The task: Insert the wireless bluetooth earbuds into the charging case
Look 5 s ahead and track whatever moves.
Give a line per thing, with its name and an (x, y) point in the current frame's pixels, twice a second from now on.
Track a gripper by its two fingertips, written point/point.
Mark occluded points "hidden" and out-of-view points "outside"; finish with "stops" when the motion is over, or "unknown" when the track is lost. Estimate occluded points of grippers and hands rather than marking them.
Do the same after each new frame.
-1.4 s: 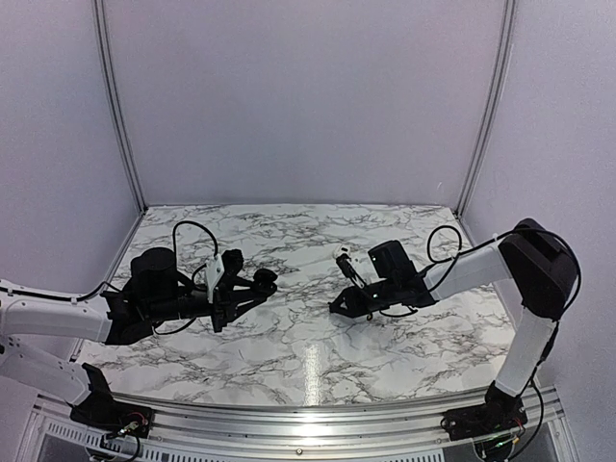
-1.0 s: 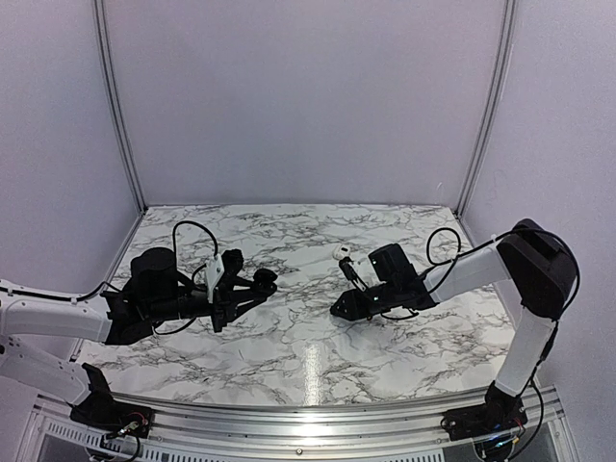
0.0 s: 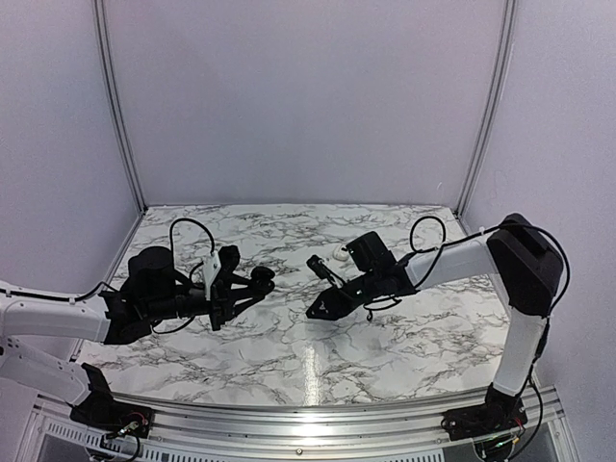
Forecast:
black charging case: (263, 279) (262, 279) (261, 278) (260, 277) (258, 273) (255, 270) (256, 274) (256, 276) (253, 270) (249, 266) (248, 258)
black earbud: (310, 313) (314, 315) (319, 316) (321, 310) (321, 266) (319, 228) (297, 246) (275, 263) (267, 265) (262, 264) (259, 252)
robot's left gripper: (259, 286)/(263, 295) (258, 285)/(261, 293) (259, 286)/(262, 293) (259, 286)/(262, 294) (258, 285)/(261, 292) (254, 277)/(257, 286) (255, 284)/(255, 295) (258, 284)/(259, 295) (252, 274)/(254, 286) (251, 270)/(254, 282) (247, 254)/(252, 265)
robot's right gripper: (308, 315)/(314, 311) (311, 295)/(317, 288) (318, 315)/(323, 308) (323, 320)/(327, 314) (322, 312)/(324, 308) (318, 226)/(320, 222) (297, 241)/(296, 235) (276, 269)/(274, 262) (271, 268)/(270, 261) (264, 266)/(264, 260) (264, 251)/(264, 247)

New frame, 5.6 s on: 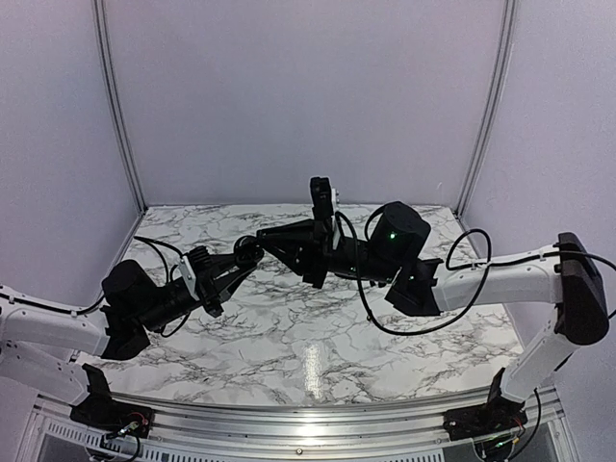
black charging case: (248, 250) (247, 246) (246, 242) (245, 242) (244, 240) (243, 238) (241, 236) (238, 234) (238, 232) (232, 234) (224, 240)
black earbud: (257, 237) (254, 237) (251, 235) (247, 236) (245, 233) (242, 232) (239, 231) (263, 295) (277, 329) stops
robot's left gripper: (249, 254)/(255, 265) (247, 249)/(253, 258) (246, 247)/(253, 256) (247, 247)/(254, 256) (245, 246)/(252, 254) (245, 245)/(252, 253) (241, 242)/(249, 249) (240, 240)/(248, 247) (241, 238)/(248, 245) (235, 243)/(242, 249) (224, 248)/(231, 254)
robot's right gripper: (260, 239)/(262, 235) (258, 240)/(260, 236) (257, 236)/(259, 233) (252, 238)/(254, 235) (252, 234)/(254, 231) (248, 233)/(251, 230) (243, 231)/(248, 228) (240, 231)/(248, 227) (238, 235)/(257, 221) (280, 210)/(297, 194) (282, 309)/(292, 299)

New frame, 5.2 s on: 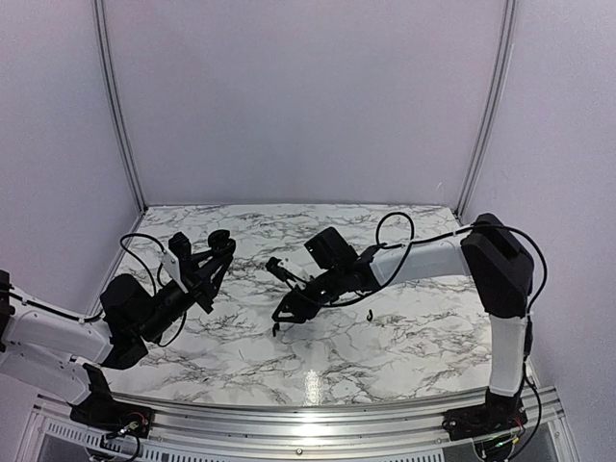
black charging case: (221, 243) (221, 243) (221, 243) (221, 243) (221, 243) (221, 243) (228, 247) (242, 257) (255, 267) (262, 273) (263, 273)
black earbud: (276, 328) (275, 330) (274, 331) (274, 331) (274, 331) (274, 330) (274, 319) (272, 295) (270, 270) hidden hidden
robot's left gripper: (223, 250)/(230, 255) (222, 250)/(229, 255) (222, 249)/(229, 255) (222, 249)/(229, 255) (222, 250)/(229, 255) (222, 249)/(229, 255) (222, 250)/(229, 255) (233, 257)/(239, 264) (260, 277)/(260, 286) (266, 285)/(264, 293) (267, 282)/(265, 290)
robot's right gripper: (276, 318)/(284, 310) (278, 326)/(283, 318) (279, 332)/(282, 324) (278, 331)/(281, 322) (276, 330)/(278, 321) (276, 329)/(277, 324) (282, 330)/(283, 326) (281, 257)/(283, 251) (276, 247)/(278, 238) (276, 263)/(278, 254) (271, 264)/(274, 256)

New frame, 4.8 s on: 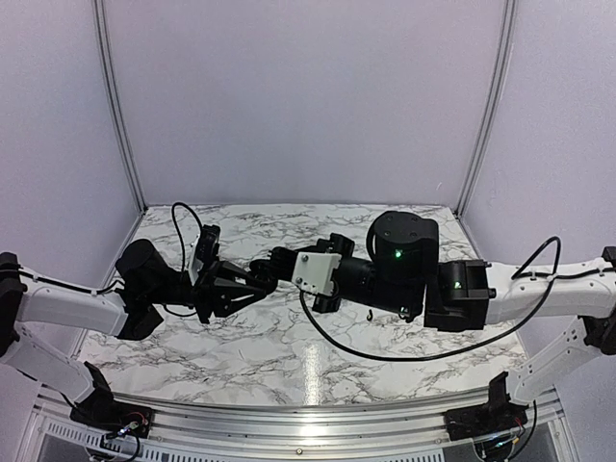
black charging case: (263, 274) (264, 271) (264, 270) (263, 261) (260, 256) (259, 253) stops
robot's left gripper: (266, 284)/(264, 292) (267, 281)/(265, 288) (267, 279)/(265, 287) (265, 270)/(264, 278) (264, 266)/(263, 273) (263, 258)/(263, 265) stops
robot's right gripper: (275, 263)/(278, 255) (269, 267)/(271, 259) (269, 269)/(271, 260) (266, 278)/(269, 266) (269, 285)/(276, 262) (270, 256)/(297, 215) (259, 258)/(290, 216) (264, 252)/(294, 213) (267, 253)/(296, 215) (278, 248)/(300, 214) (328, 235)/(346, 221)

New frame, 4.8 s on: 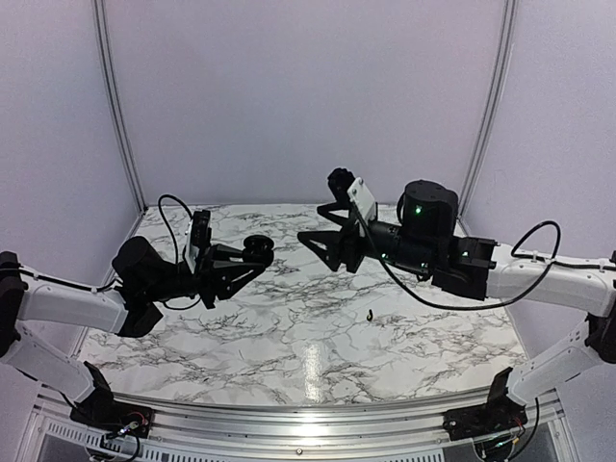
black charging case: (258, 249) (259, 252) (258, 252) (258, 253) (257, 254) (258, 259) (260, 273) (260, 288) (251, 287) (248, 283) (247, 281)
black earbud: (370, 315) (370, 315) (370, 315) (369, 314) (368, 313) (360, 301) (342, 275) (328, 287) (321, 328) (318, 332) (315, 332)
robot's left gripper: (262, 258)/(262, 266) (263, 261)/(263, 269) (262, 261)/(262, 268) (261, 261)/(261, 268) (260, 262)/(260, 269) (260, 265)/(260, 272) (261, 284)/(262, 291) (259, 295)/(260, 302) (250, 294)/(251, 301) (247, 291)/(249, 297) (247, 288)/(249, 295)
robot's right gripper: (300, 235)/(319, 211) (354, 285)/(370, 279) (368, 318)/(379, 315) (368, 317)/(376, 315) (371, 315)/(373, 314) (370, 308)/(371, 307) (342, 273)/(342, 273) (337, 286)/(337, 286) (329, 333)/(329, 332) (323, 334)/(328, 322) (328, 335)/(331, 330)

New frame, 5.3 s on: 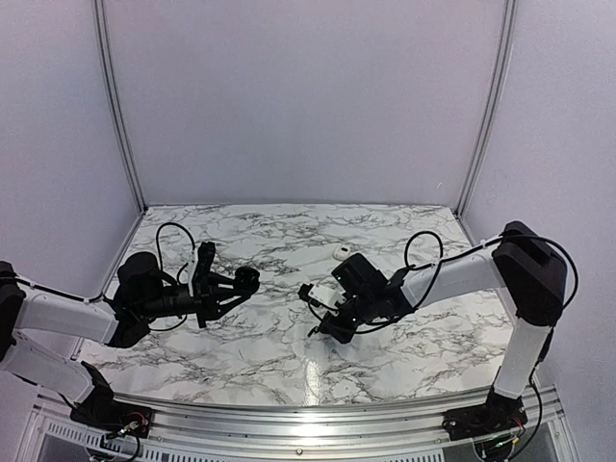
black charging case: (246, 280) (246, 278) (244, 278) (243, 277) (243, 276) (243, 276) (245, 279) (250, 284) (255, 288) (260, 287) (256, 268)
black earbud: (313, 331) (314, 331) (314, 331) (313, 331) (310, 333) (305, 336) (309, 307) (313, 252) (284, 250) (263, 277) hidden
robot's left gripper: (246, 287)/(248, 293) (245, 286)/(247, 292) (244, 285)/(246, 291) (244, 284)/(245, 290) (244, 284)/(245, 290) (243, 284)/(245, 290) (242, 283)/(244, 290) (251, 291)/(251, 298) (257, 297)/(255, 305) (263, 297)/(259, 305) (269, 276)/(267, 284)
robot's right gripper: (322, 329)/(323, 328) (318, 320)/(322, 315) (307, 309)/(315, 302) (312, 330)/(320, 323) (311, 333)/(315, 328) (306, 334)/(309, 331) (312, 310)/(315, 307) (315, 247)/(318, 243) (286, 245)/(289, 239) (265, 271)/(267, 264) (263, 269)/(265, 263)

